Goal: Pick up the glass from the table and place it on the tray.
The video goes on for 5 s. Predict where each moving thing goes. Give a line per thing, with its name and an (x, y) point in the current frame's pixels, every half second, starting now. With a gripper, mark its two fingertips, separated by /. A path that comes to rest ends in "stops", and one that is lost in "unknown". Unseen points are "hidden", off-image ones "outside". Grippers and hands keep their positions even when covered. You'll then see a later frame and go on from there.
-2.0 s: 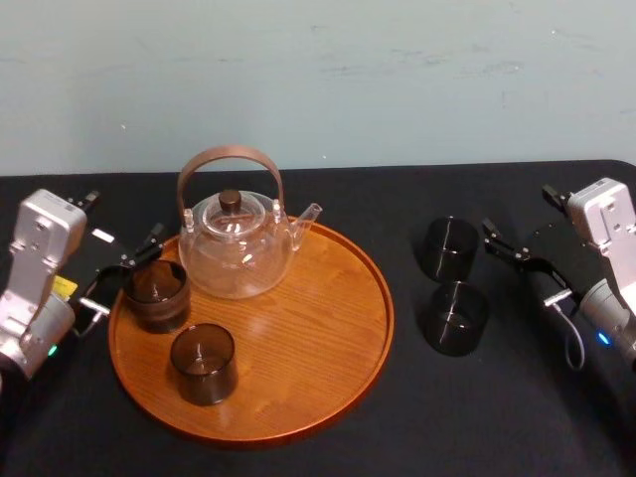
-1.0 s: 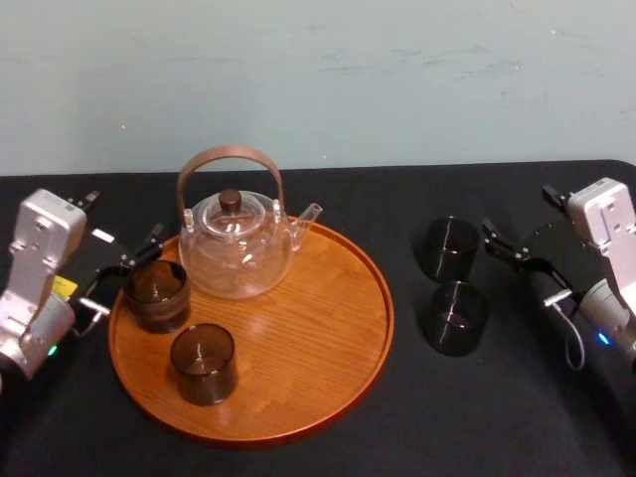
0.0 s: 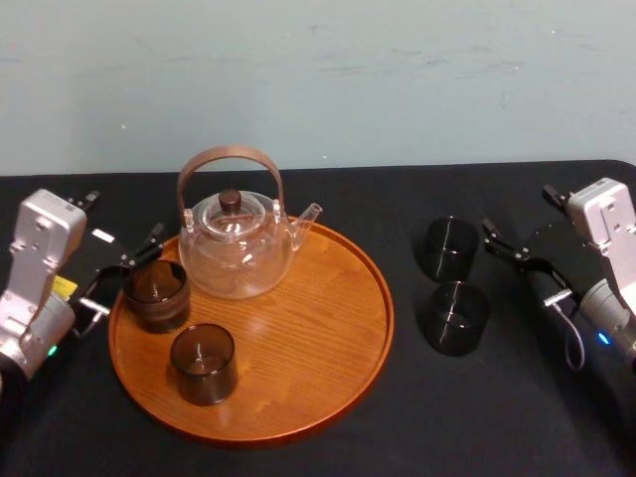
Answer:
robot's right gripper: (489, 218)/(545, 189) (483, 209)/(539, 178) (471, 229)/(527, 193) (465, 268)/(521, 231) (454, 299)/(508, 266) (462, 310)/(515, 281) (449, 316)/(501, 287) (445, 319)/(495, 291) (439, 323)/(487, 296) (431, 316)/(478, 289) (428, 310)/(474, 284)

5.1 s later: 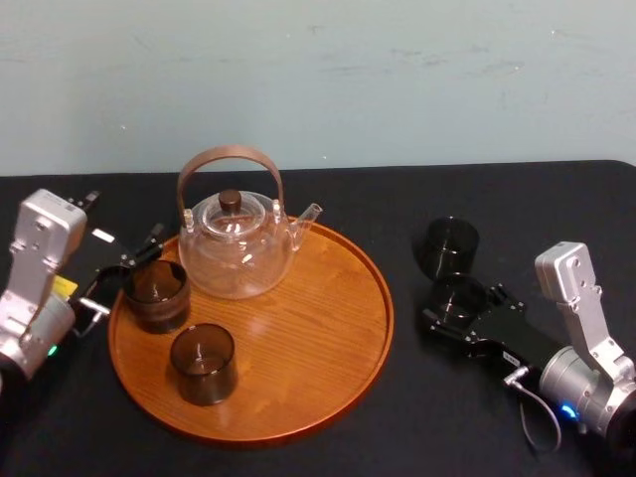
dark tinted glass: (455, 310) (456, 309) (462, 292) (413, 273) (359, 278) (316, 299) (295, 317) (290, 330) (291, 341) (290, 349) (288, 355)
robot's right gripper: (428, 310)/(474, 284) (430, 308)/(472, 285) (432, 294)/(475, 270) (384, 276)/(425, 243) (329, 287)/(368, 249) (285, 313)/(320, 271) (264, 333)/(296, 290) (260, 343)/(292, 299) (263, 355)/(295, 312) (262, 363)/(293, 320) (261, 364)/(293, 319)

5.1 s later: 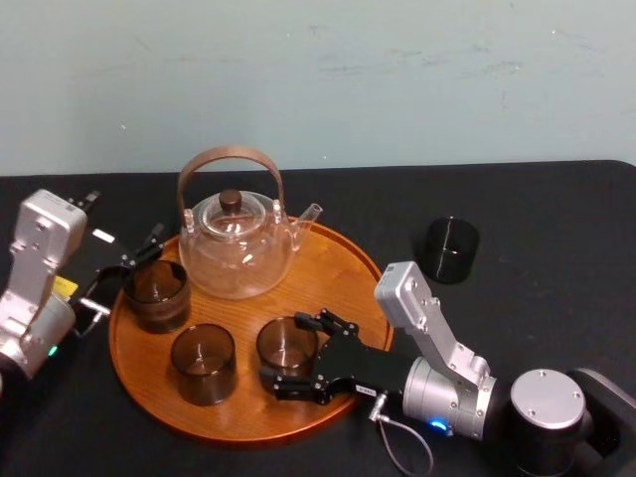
robot's right gripper: (261, 365)/(295, 318) (264, 360)/(299, 313) (293, 325)/(330, 279) (392, 263)/(437, 227) (452, 245)/(502, 218) (489, 243)/(542, 221) (507, 241)/(561, 222) (501, 243)/(554, 224) (467, 261)/(516, 240) (448, 262)/(495, 240) (438, 260)/(484, 237)

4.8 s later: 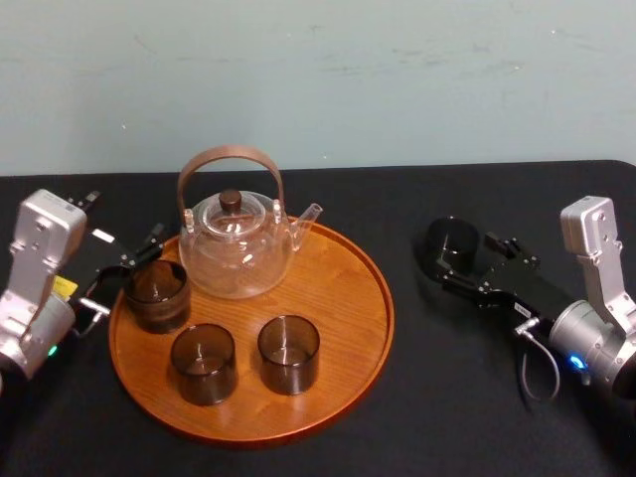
robot's right gripper: (441, 260)/(487, 237) (436, 258)/(481, 236) (443, 252)/(490, 227) (457, 257)/(504, 235) (454, 258)/(500, 236) (441, 256)/(485, 234) (426, 254)/(468, 232) (420, 255)/(462, 232) (417, 252)/(458, 229) stops

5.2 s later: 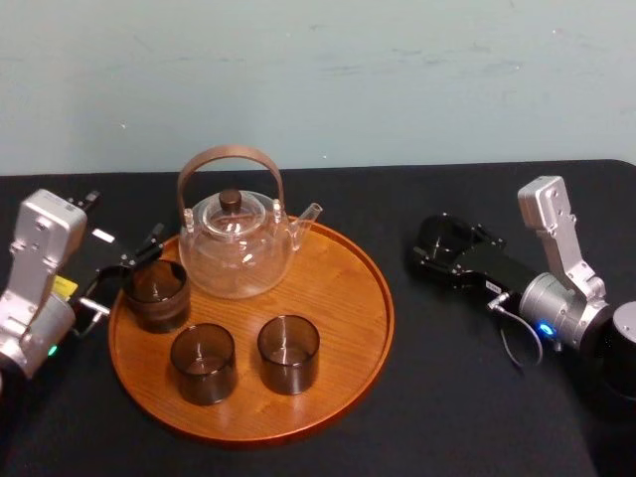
dark tinted glass: (442, 247) (417, 229) (376, 230) (350, 241) (331, 255) (328, 269) (327, 272) stops
robot's right gripper: (417, 247)/(454, 226) (392, 230)/(428, 202) (350, 235)/(382, 201) (320, 251)/(350, 217) (305, 265)/(334, 230) (302, 279)/(330, 244) (302, 284)/(330, 249) (302, 287)/(332, 248) (315, 266)/(347, 227) (354, 252)/(390, 212) (411, 243)/(454, 209)

